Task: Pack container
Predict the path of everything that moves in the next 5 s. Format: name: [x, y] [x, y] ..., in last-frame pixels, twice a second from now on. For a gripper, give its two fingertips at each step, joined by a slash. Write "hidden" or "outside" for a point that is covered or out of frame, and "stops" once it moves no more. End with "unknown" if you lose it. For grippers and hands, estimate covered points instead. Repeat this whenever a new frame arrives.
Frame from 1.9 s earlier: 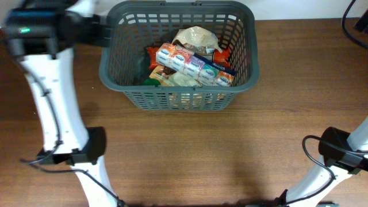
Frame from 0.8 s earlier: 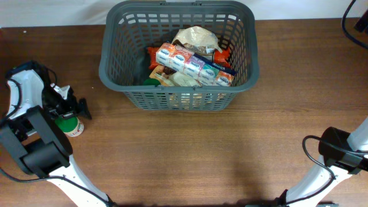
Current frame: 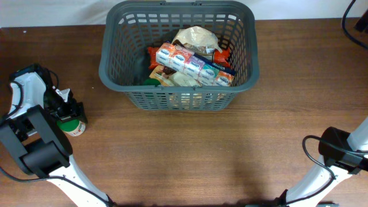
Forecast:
jar with green lid: [72, 125] [72, 124] [72, 118] [72, 95] hidden hidden hidden hidden [149, 80] stops
robot's left gripper: [70, 137]/[89, 129] [75, 138]/[88, 133] [75, 137]/[88, 132] [72, 92]/[86, 90] [114, 13]/[128, 25] [141, 63]/[148, 75] [143, 87]/[149, 97] [139, 81]/[153, 100] [125, 41]/[150, 57] [34, 58]/[65, 49] [43, 78]/[69, 66]

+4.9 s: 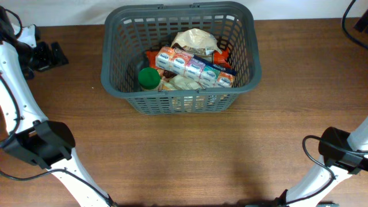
robot's left gripper: [42, 78]/[69, 66] [43, 78]/[69, 66] [43, 78]/[69, 66] [43, 78]/[69, 66] [43, 78]/[69, 66] [43, 78]/[69, 66] [43, 78]/[69, 66] [49, 85]/[77, 73] [72, 65]/[113, 70] [102, 119]/[134, 123] [108, 129]/[138, 133]
robot's right gripper: [364, 20]/outside [352, 18]/outside outside [312, 107]/[344, 122] [292, 118]/[322, 128] [286, 120]/[315, 130] stops

